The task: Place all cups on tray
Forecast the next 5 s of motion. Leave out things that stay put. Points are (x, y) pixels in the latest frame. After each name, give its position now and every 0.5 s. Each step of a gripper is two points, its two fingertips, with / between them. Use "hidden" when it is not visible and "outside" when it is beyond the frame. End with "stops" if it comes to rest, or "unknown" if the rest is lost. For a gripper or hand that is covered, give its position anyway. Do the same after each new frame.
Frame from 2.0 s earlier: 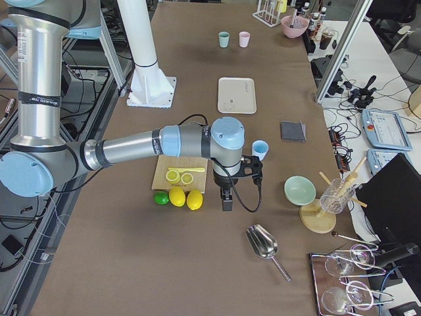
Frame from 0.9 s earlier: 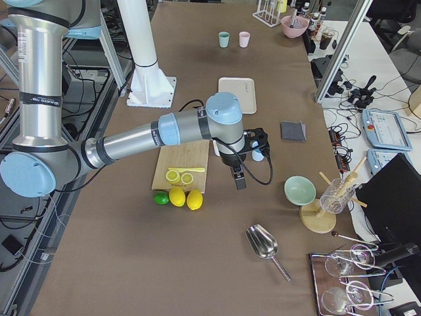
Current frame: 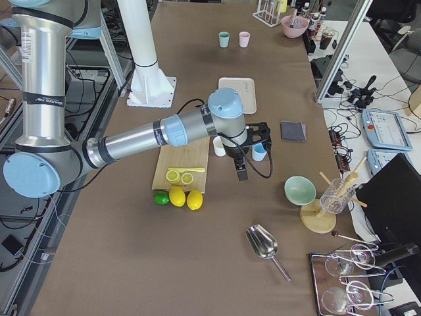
pink cup: (244, 39) (244, 39) (244, 39) (245, 39) (248, 39) (250, 39) (248, 49) (245, 62) (239, 69) (234, 76) (230, 82)
robot's left gripper: outside (249, 9)/(245, 13) (250, 20)/(246, 24) (247, 30)/(245, 32) (245, 34)/(244, 35) (250, 34)/(250, 34) (258, 38)/(258, 38) (246, 55)/(246, 56) (231, 73)/(231, 73) (230, 73)/(229, 76) (237, 59)/(236, 65)
robot's right gripper: (240, 157)/(244, 178) (243, 144)/(243, 164) (244, 138)/(244, 157) (244, 138)/(244, 156) (244, 138)/(243, 156) (243, 138)/(241, 155) (238, 139)/(234, 153) (230, 134)/(226, 147) (227, 133)/(223, 146) (225, 134)/(221, 146) (223, 138)/(220, 150)

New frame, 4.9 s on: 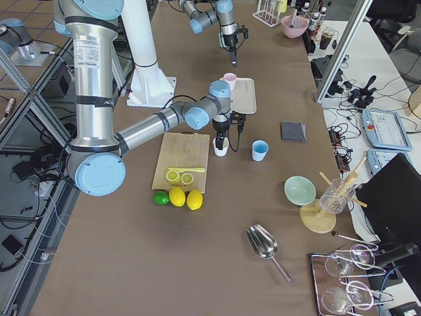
cream cup: (221, 145) (221, 145) (221, 143) (225, 122) (229, 100) (229, 94) (226, 95) stops
robot's left gripper: (235, 62)/(234, 67) (239, 56)/(239, 61) (243, 52)/(242, 58) (245, 40)/(243, 45) (238, 25)/(233, 31) (231, 20)/(226, 26) (230, 19)/(225, 25) (229, 20)/(225, 25) (229, 20)/(225, 25) (229, 21)/(226, 27) (227, 25)/(225, 30)
robot's right gripper: (223, 137)/(221, 149) (221, 143)/(219, 153) (219, 148)/(219, 149) (227, 129)/(227, 130) (233, 106)/(232, 107) (230, 95)/(230, 96) (225, 95)/(224, 96) (225, 96)/(225, 97) (227, 93)/(225, 98) (236, 81)/(231, 93) (246, 83)/(243, 97)

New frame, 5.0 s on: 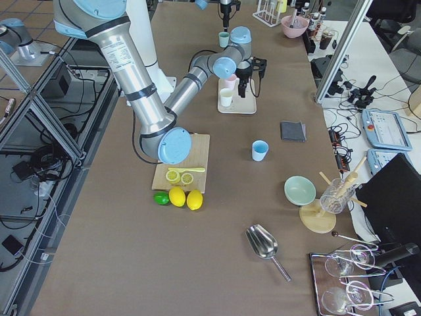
green cup: (224, 39) (224, 39) (226, 39) (237, 42) (250, 53) (249, 62) (247, 71) (244, 80) stops
blue cup: (260, 151) (260, 151) (260, 151) (260, 151) (260, 151) (260, 151) (260, 151) (260, 151) (260, 151) (259, 150) (263, 132)
robot's left gripper: (227, 25)/(225, 31) (225, 32)/(223, 35) (225, 34)/(225, 34) (239, 36)/(239, 36) (251, 45)/(251, 45) (248, 63)/(248, 64) (244, 75)/(244, 75) (248, 66)/(247, 70) (252, 56)/(251, 62) (251, 55)/(251, 61) (253, 51)/(251, 57)
robot's right gripper: (246, 83)/(243, 97) (250, 95)/(249, 110) (252, 112)/(252, 127) (256, 130)/(257, 145) (260, 138)/(261, 153) (261, 142)/(262, 157) (262, 143)/(262, 158) (263, 144)/(263, 159) (259, 147)/(259, 160) (258, 152)/(258, 156) (261, 140)/(261, 140)

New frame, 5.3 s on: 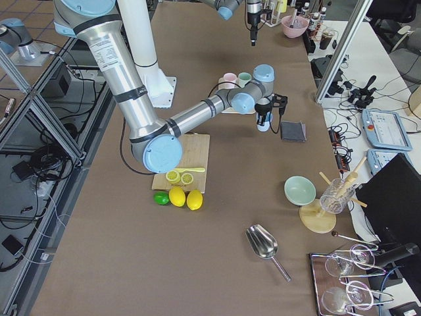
blue cup: (264, 122) (258, 114) (251, 107) (246, 101) stops
robot's left gripper: (254, 40)/(252, 46) (255, 27)/(253, 33) (255, 26)/(252, 31) (255, 26)/(252, 31) (253, 24)/(250, 29) (247, 6)/(244, 11) outside outside stops
robot's right gripper: (262, 125)/(262, 125) (253, 105)/(253, 105) (244, 102)/(244, 102) (245, 99)/(243, 103) (252, 92)/(249, 104) (259, 103)/(258, 117) (259, 127)/(260, 142) (243, 163)/(248, 181) (226, 197)/(226, 218) (225, 202)/(224, 223) (225, 201)/(223, 223)

